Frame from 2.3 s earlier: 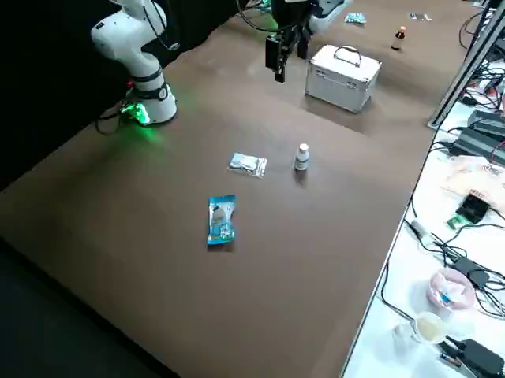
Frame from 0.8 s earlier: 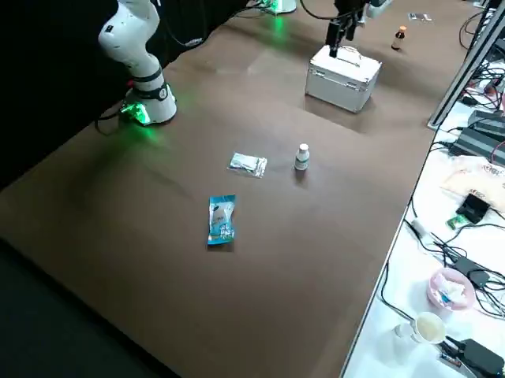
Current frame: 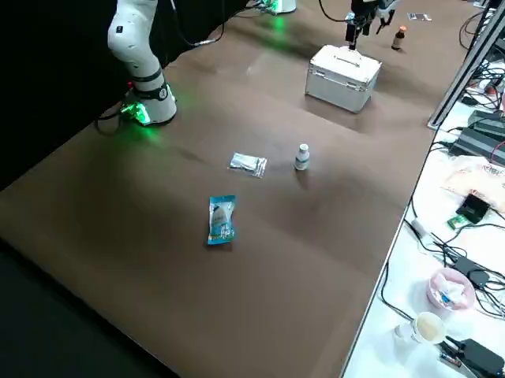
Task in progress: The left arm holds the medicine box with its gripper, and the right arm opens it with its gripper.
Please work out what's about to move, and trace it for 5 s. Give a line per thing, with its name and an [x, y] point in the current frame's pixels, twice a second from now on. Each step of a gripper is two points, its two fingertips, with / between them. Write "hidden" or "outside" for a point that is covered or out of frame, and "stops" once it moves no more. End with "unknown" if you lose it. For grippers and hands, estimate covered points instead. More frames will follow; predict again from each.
left gripper: [352, 50]/[366, 35] [346, 53]/[359, 40] [342, 55]/[354, 43] [342, 57]/[354, 44] [342, 58]/[353, 46] [341, 59]/[352, 47] [341, 59]/[352, 48] [343, 61]/[350, 52] [344, 61]/[349, 54] stops
right gripper: [358, 25]/[377, 34] [351, 41]/[372, 50] [346, 52]/[369, 61] [346, 56]/[369, 64] [346, 59]/[367, 66] [349, 60]/[364, 65] stops

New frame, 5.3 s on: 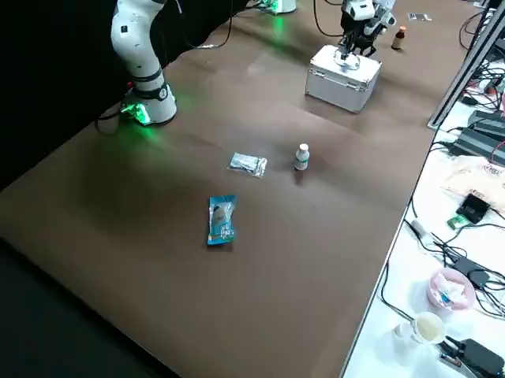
left gripper: [343, 59]/[346, 56] [343, 58]/[346, 55] [343, 57]/[346, 53] [341, 56]/[345, 53] [340, 61]/[344, 57] [339, 67]/[343, 63] [339, 72]/[342, 69] [336, 78]/[341, 71] [332, 84]/[341, 72] [331, 95]/[343, 76] [321, 102]/[336, 79]
right gripper: [350, 61]/[361, 65] [350, 61]/[361, 65] [350, 61]/[361, 65] [350, 61]/[361, 65] [350, 61]/[361, 65] [350, 61]/[361, 65] [350, 61]/[361, 65] [350, 61]/[361, 65] [350, 61]/[361, 65] [348, 59]/[365, 66] [350, 55]/[371, 64]

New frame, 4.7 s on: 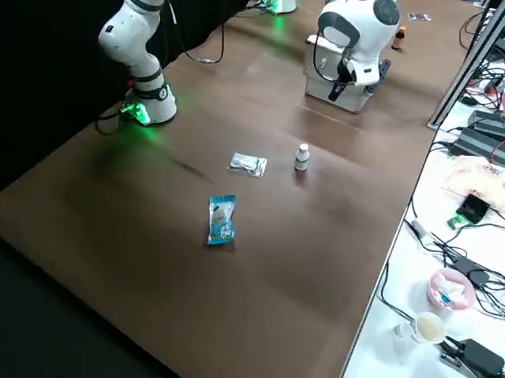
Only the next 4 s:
left gripper: [331, 99]/[344, 77] [316, 103]/[332, 80] [300, 93]/[318, 70] [284, 67]/[305, 46] [280, 62]/[301, 41] [276, 57]/[296, 37] [278, 54]/[297, 34] [282, 51]/[300, 31] [285, 48]/[303, 29]
right gripper: [346, 58]/[367, 66] [352, 53]/[373, 62] [360, 43]/[380, 52] [369, 28]/[388, 38] outside outside outside outside outside

